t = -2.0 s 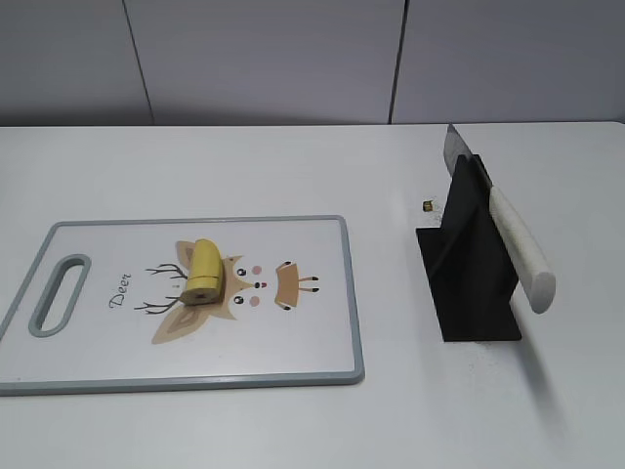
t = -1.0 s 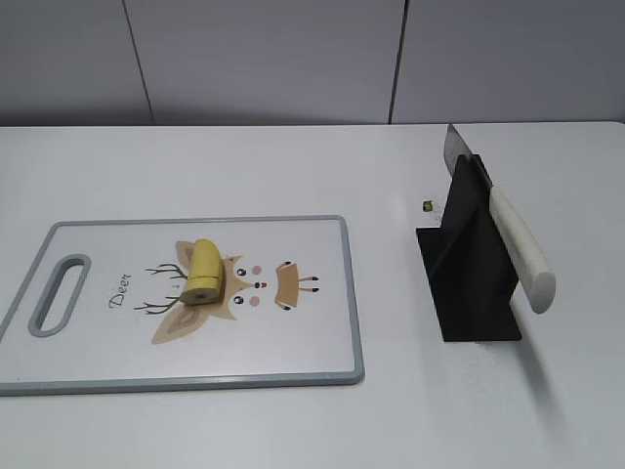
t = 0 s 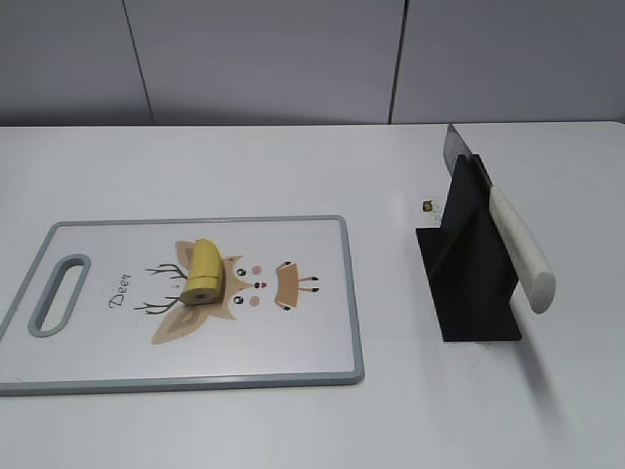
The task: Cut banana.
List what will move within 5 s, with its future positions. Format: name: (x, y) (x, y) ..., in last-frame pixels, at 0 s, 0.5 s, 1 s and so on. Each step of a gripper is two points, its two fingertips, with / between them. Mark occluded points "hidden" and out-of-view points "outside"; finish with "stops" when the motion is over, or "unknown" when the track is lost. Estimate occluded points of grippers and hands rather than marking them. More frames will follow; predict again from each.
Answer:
white-handled knife: (496, 215) (497, 215) (497, 215) (497, 215) (497, 215) (497, 215) (498, 214) (503, 207) (516, 182) (537, 124) (553, 76)
robot's right gripper: outside outside outside (564, 214)/outside (509, 272)/(580, 263) (492, 298)/(549, 291) (503, 292)/(524, 290) (506, 283)/(526, 282) (527, 242)/(548, 242) (560, 191)/(582, 191) (600, 155)/(622, 153)

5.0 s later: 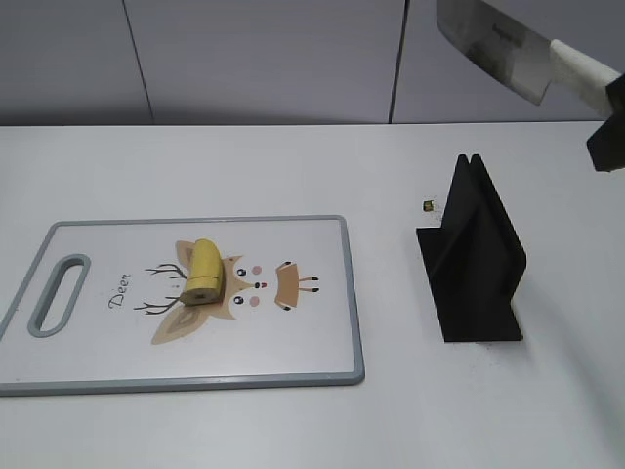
white-handled knife: (554, 72) (497, 100) (411, 133) (328, 143) (262, 156) (239, 166) (227, 165) (234, 170) (249, 199) (252, 225) (256, 232)
robot's left gripper: outside outside outside outside (36, 107)/(39, 160) (90, 158)/(86, 205) (92, 173)/(92, 178) (105, 178)/(105, 178) (126, 212)/(126, 212) (133, 238)/(133, 238) (138, 245)/(138, 245)
robot's right gripper: (601, 155)/(622, 152) (589, 177)/(603, 165) (505, 173)/(510, 158) (428, 166)/(429, 152) (362, 168)/(360, 156) (341, 179)/(339, 167) (332, 180)/(330, 169) (341, 184)/(341, 173) (347, 217)/(347, 206) (349, 245)/(348, 234) (347, 252)/(347, 241)

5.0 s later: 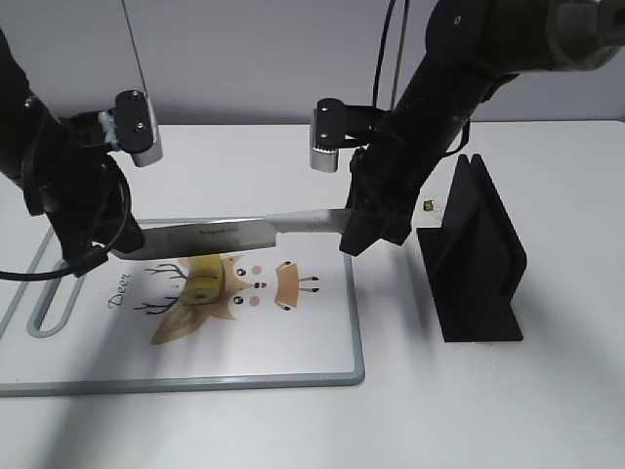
white-handled knife: (256, 232) (257, 240) (255, 251) (254, 261) (254, 260) (255, 253) (256, 240) (257, 231) (261, 202) (269, 151) (319, 116)
yellow banana piece: (202, 272) (202, 272) (203, 272) (204, 273) (204, 273) (204, 269) (204, 260) (204, 251) (209, 248) (220, 251) (226, 253)
robot's left gripper: (138, 244)/(138, 244) (142, 255)/(142, 255) (145, 262)/(145, 262) (149, 277)/(149, 277) (151, 281)/(151, 281) (151, 279)/(151, 279) (142, 254)/(142, 254) (135, 251)/(135, 252) (108, 153)/(118, 203) (32, 106)/(60, 157) outside
robot's right gripper: (348, 250)/(348, 239) (347, 257)/(348, 245) (347, 257)/(347, 246) (345, 283)/(346, 271) (344, 284)/(345, 272) (344, 268)/(344, 256) (343, 241)/(344, 229) (341, 242)/(342, 230) (344, 235)/(345, 225) (346, 178)/(347, 167) (396, 151)/(403, 143)

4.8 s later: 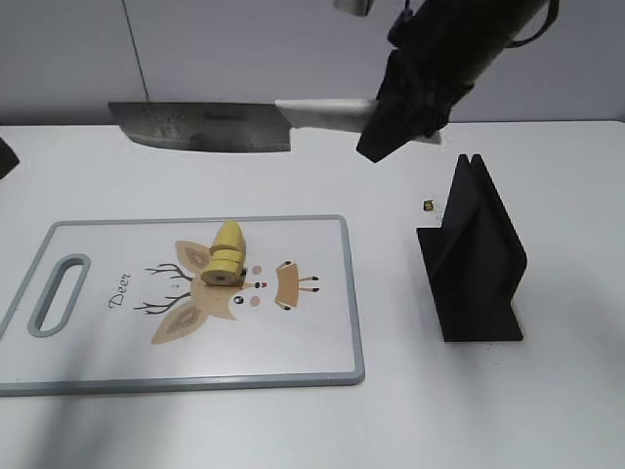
white-handled knife: (272, 125) (370, 106) (469, 96) (542, 118) (556, 157) (533, 191) (514, 212) (508, 217) (503, 223) stops
robot's left gripper: outside/(14, 171) outside outside outside stops
robot's right gripper: (360, 150)/(364, 140) (426, 143)/(436, 136) (514, 160)/(531, 157) (582, 195)/(603, 196) (589, 245)/(610, 247) (539, 264)/(558, 266) (525, 277)/(544, 279) (493, 270)/(558, 276) (560, 301)/outside outside outside

